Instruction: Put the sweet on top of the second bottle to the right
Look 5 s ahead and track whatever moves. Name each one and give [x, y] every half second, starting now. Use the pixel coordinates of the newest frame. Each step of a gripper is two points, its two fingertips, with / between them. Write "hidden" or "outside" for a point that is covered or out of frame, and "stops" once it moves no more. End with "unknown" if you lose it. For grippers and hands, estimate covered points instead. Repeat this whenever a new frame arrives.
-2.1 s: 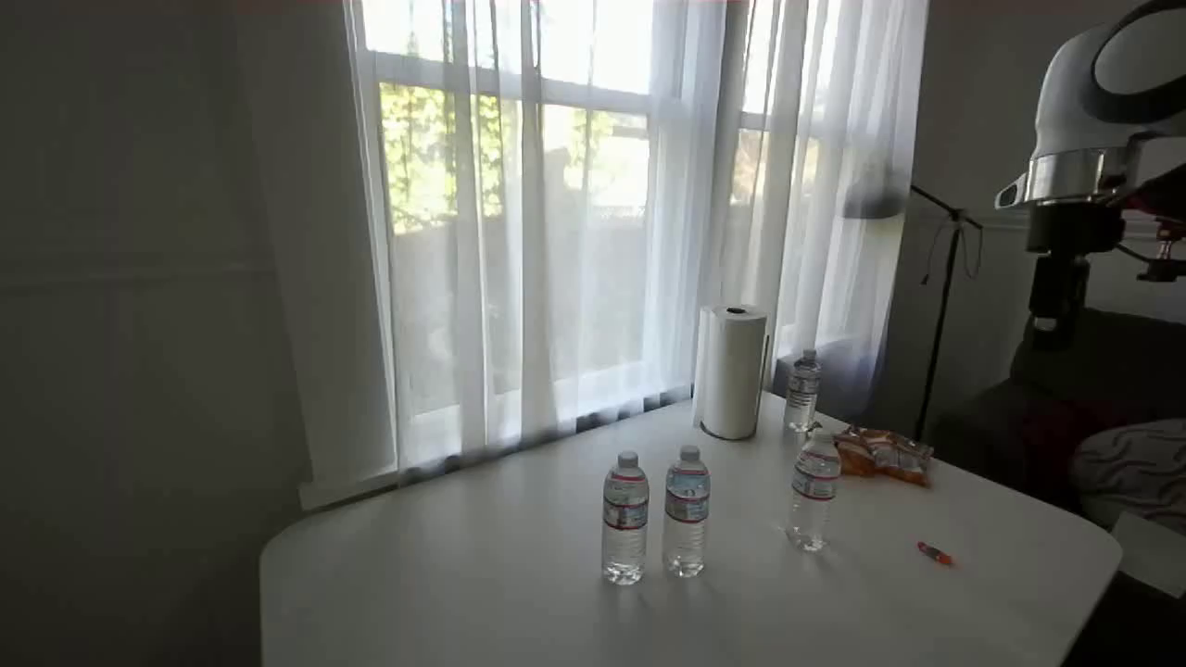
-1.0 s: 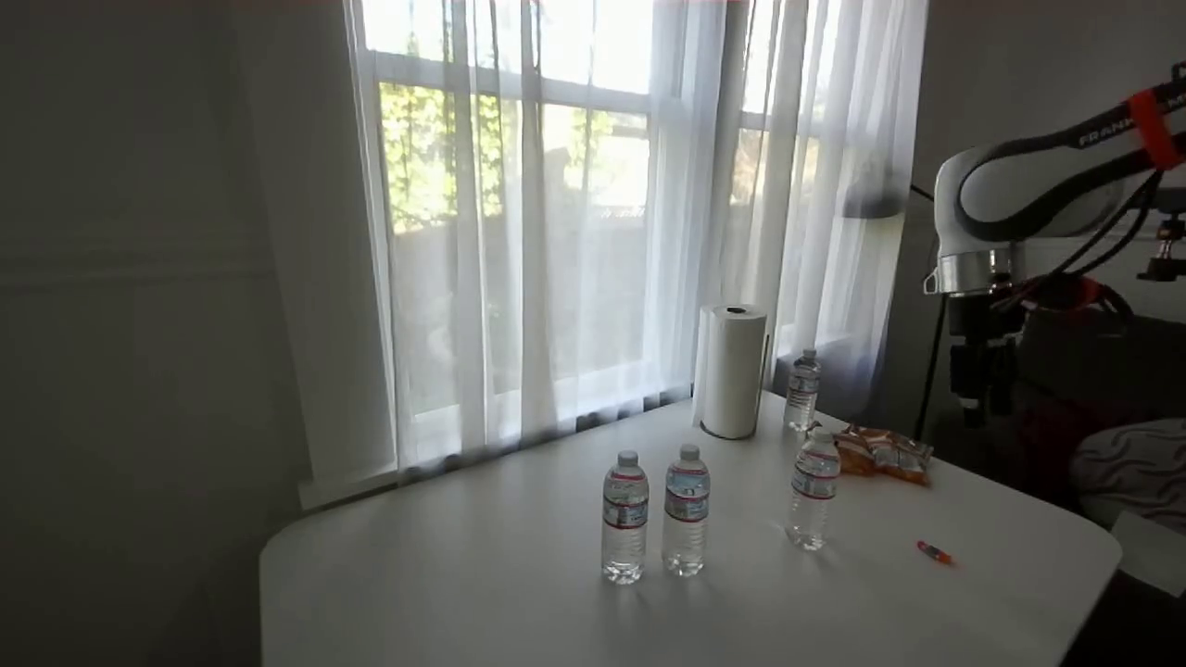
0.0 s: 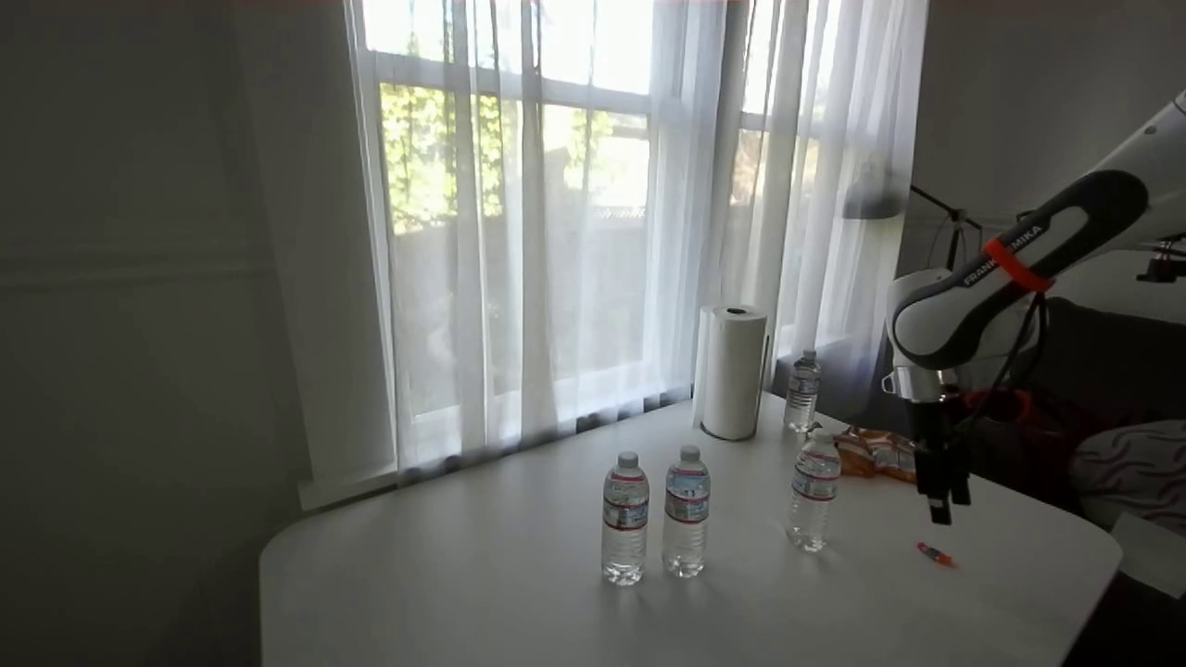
small orange wrapped sweet: [936, 554] [936, 554] [936, 554] [936, 554] [936, 554] [934, 554] [933, 550] [931, 544] [926, 532] [892, 481] [858, 431]
gripper: [963, 503]/[944, 522] [951, 497]/[935, 519] [944, 511]/[931, 537] [947, 532]/[933, 557] [939, 548]/[931, 563] [927, 532]/[916, 555] [919, 540]/[913, 553] [917, 544]/[915, 548] [911, 523]/[909, 527] [883, 456]/[881, 460] [842, 416]/[841, 419]

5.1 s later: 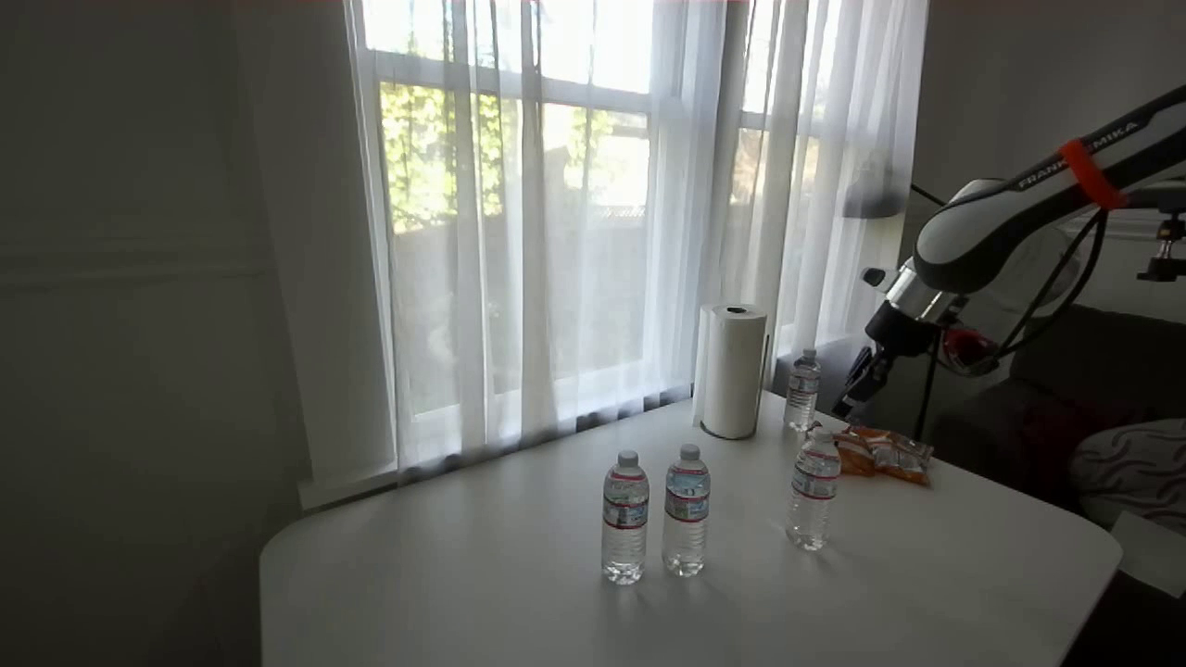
small orange wrapped sweet: [849, 417] [857, 417] [865, 417] [858, 413] [850, 410] [835, 412] [831, 415] [838, 414] [838, 411] [828, 413] [825, 418]
gripper: [839, 411]/[839, 415] [851, 412]/[853, 415] [859, 417]/[862, 419] [845, 398]/[849, 401] [843, 397]/[848, 399] [829, 401]/[834, 403] [826, 405]/[831, 407] [836, 404]/[842, 406] [837, 400]/[843, 403] [827, 402]/[833, 405] [825, 406]/[831, 409]

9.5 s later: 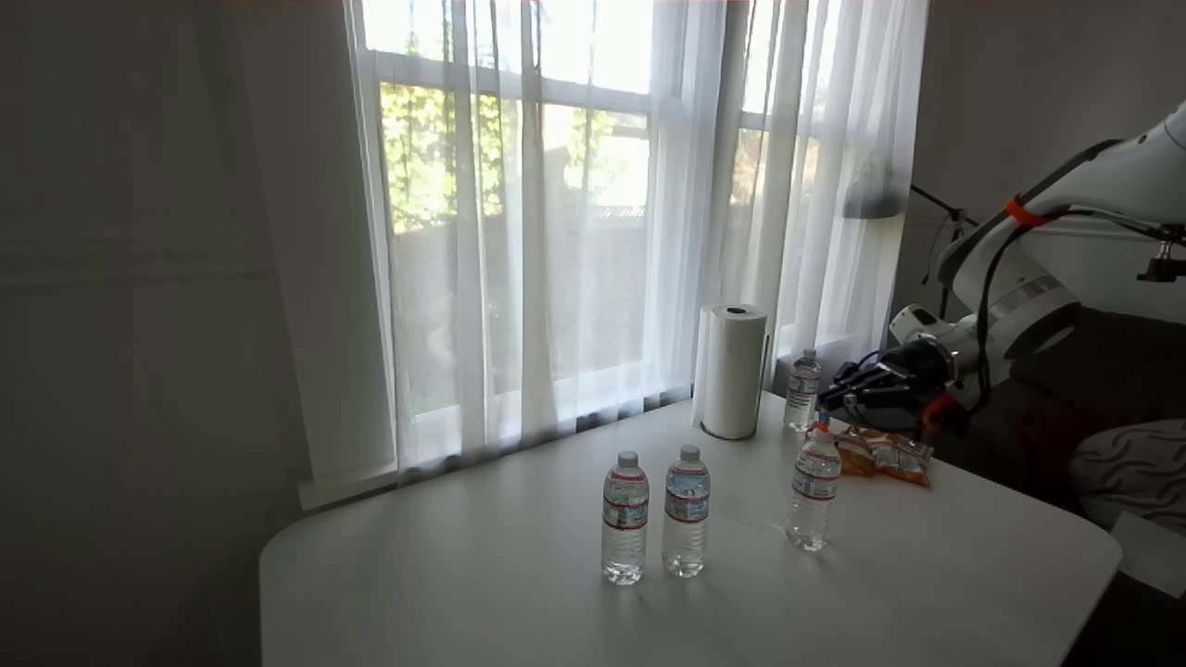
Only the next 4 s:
gripper: [824, 407]/[829, 410] [824, 407]/[829, 410] [824, 406]/[829, 409] [824, 407]/[830, 410] [824, 408]/[830, 411] [817, 402]/[841, 414] [816, 396]/[855, 415] [822, 391]/[866, 409] [836, 372]/[887, 387]

